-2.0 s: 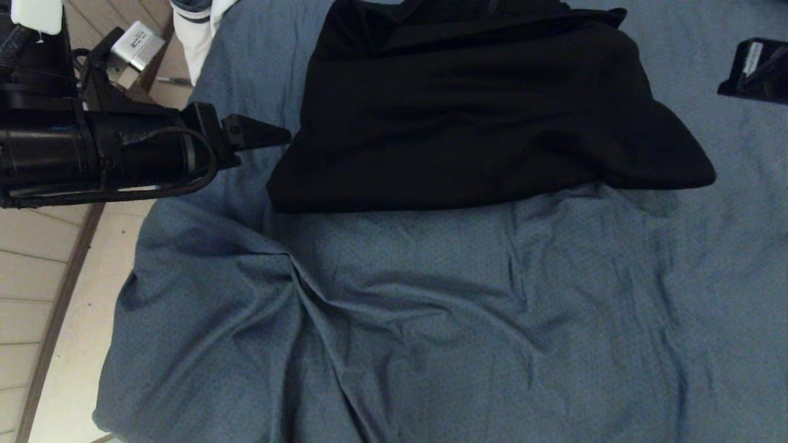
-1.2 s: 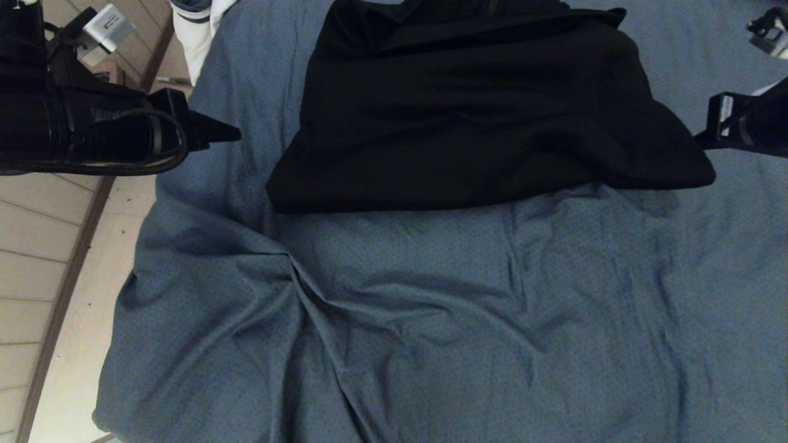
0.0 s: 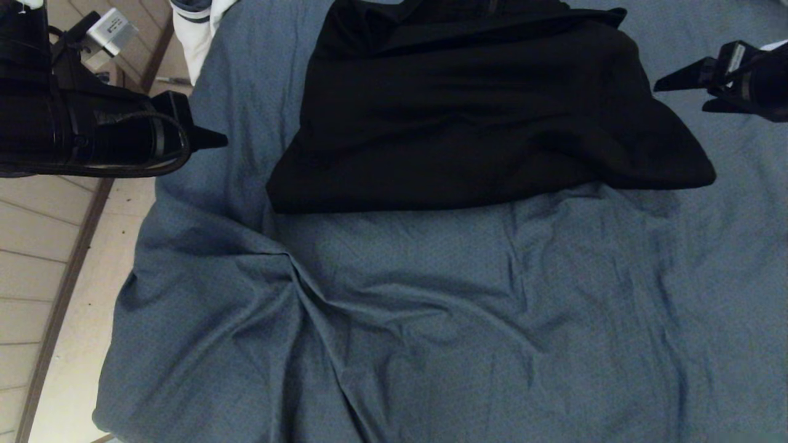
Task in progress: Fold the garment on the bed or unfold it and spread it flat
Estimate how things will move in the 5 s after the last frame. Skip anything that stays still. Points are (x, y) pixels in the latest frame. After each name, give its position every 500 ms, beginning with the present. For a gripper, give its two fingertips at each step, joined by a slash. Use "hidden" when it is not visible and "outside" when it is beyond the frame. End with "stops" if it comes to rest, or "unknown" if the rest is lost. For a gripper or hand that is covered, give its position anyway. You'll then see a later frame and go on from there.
black garment: (478, 106) (478, 106) (475, 106) (478, 104) (514, 103) (599, 107) (628, 104) (602, 97) (562, 98) (547, 100) (539, 106)
robot's left gripper: (224, 137)/(225, 137) (231, 142)/(232, 142) (246, 152)/(247, 151) (247, 152)/(248, 152) (245, 148)/(246, 148) (242, 145)/(243, 145) (246, 147)/(248, 146) (252, 149)/(253, 149) (253, 150)/(254, 150) (258, 153)/(259, 153) (263, 159)/(264, 159)
robot's right gripper: (667, 88)/(717, 108) (633, 106)/(682, 126) (589, 117)/(633, 134) (591, 115)/(613, 123) (651, 110)/(656, 112) (770, 107)/(777, 109) outside (652, 24)/(658, 27) (517, 25)/(523, 27) (488, 74)/(494, 75) (457, 121)/(470, 122)

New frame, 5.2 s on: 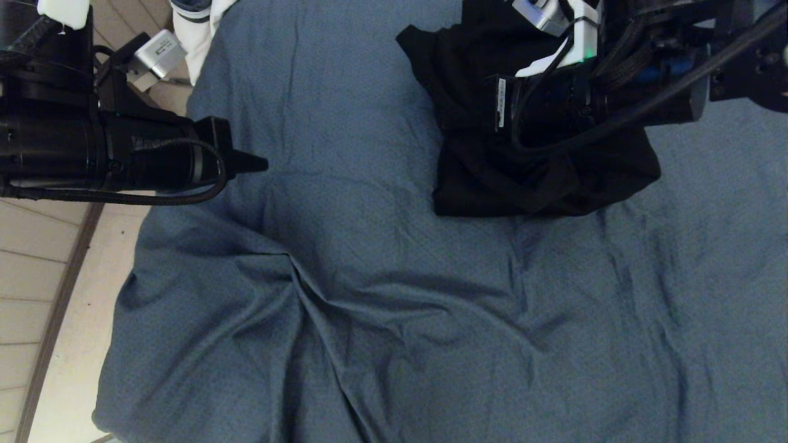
robot's left gripper: (265, 161)/(266, 160) (268, 163)/(270, 163) (273, 167)/(274, 166) (291, 98)/(292, 97) (443, 62)/(445, 61) (538, 102)/(541, 101) (573, 177)/(576, 177) (539, 201)/(540, 201) (476, 189)/(477, 188) (469, 168)/(471, 167) (466, 140)/(468, 139)
robot's right gripper: (451, 119)/(478, 121) (465, 75)/(512, 82) (504, 21)/(550, 35) (610, 15)/(612, 16) (615, 32)/(617, 32) (616, 10)/(618, 10) (608, 46)/(609, 46) (598, 146)/(600, 147) (625, 170)/(627, 170) (645, 144)/(647, 144) (782, 85)/(784, 86)

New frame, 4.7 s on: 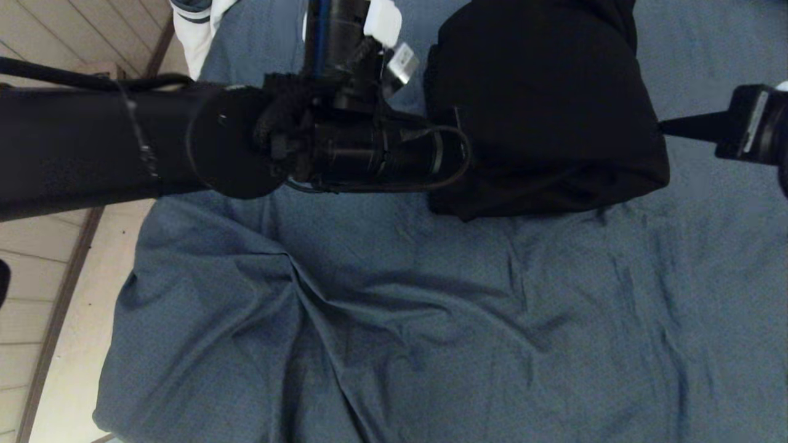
robot's left gripper: (479, 155)/(481, 154) (386, 152)/(387, 151) outside outside outside outside outside outside outside outside outside
robot's right gripper: (670, 125)/(672, 125) outside outside outside outside outside outside outside outside stops

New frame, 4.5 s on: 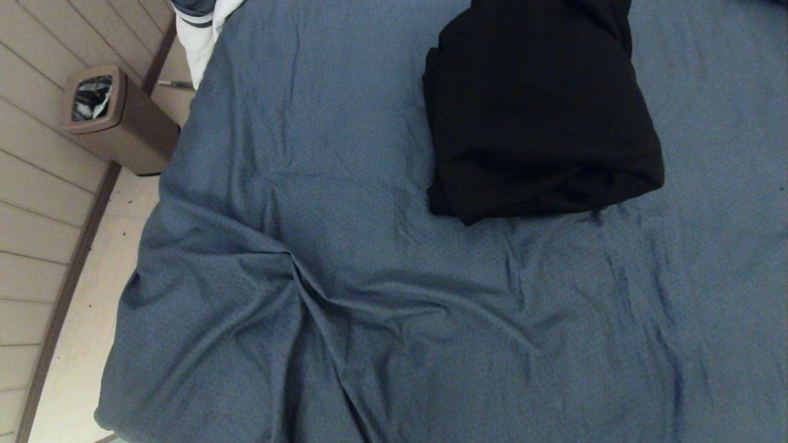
robot's right gripper: outside outside outside outside outside (752, 95)/(754, 95) (551, 119)/(553, 118) (500, 84)/(502, 83) (489, 85)/(491, 84) (489, 82)/(492, 81) (491, 78)/(494, 77)

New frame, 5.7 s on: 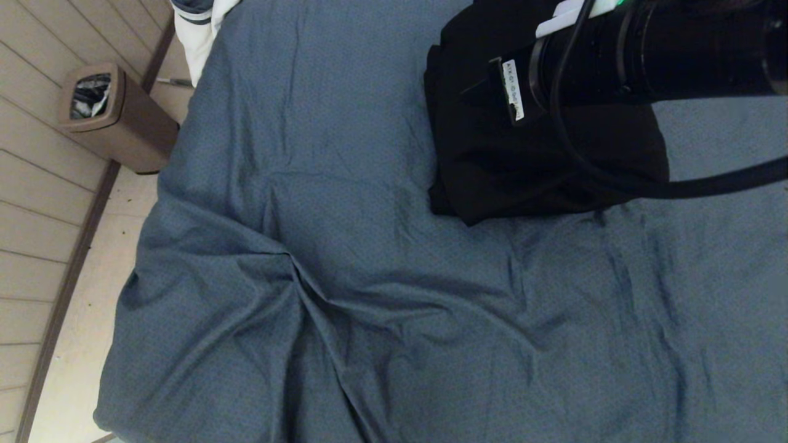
black garment: (544, 107) (544, 107) (544, 107) (545, 106) (560, 102) (587, 106) (613, 110) (635, 113) (649, 116) (654, 119) (655, 119)
robot's right gripper: (467, 92)/(523, 65) (449, 106)/(521, 65) (440, 125)/(509, 84) (468, 112)/(497, 95) (548, 55)/(553, 53) (722, 11)/(729, 8) outside outside outside outside outside

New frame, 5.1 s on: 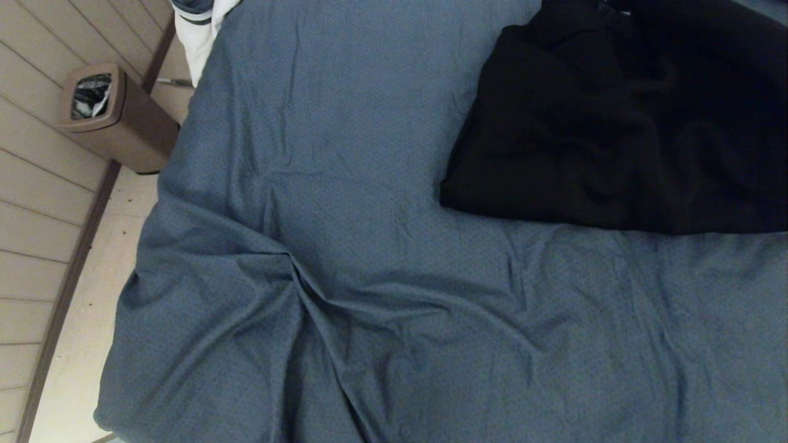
robot's left gripper: outside outside outside outside outside outside outside outside outside outside (209, 164)/(211, 164)

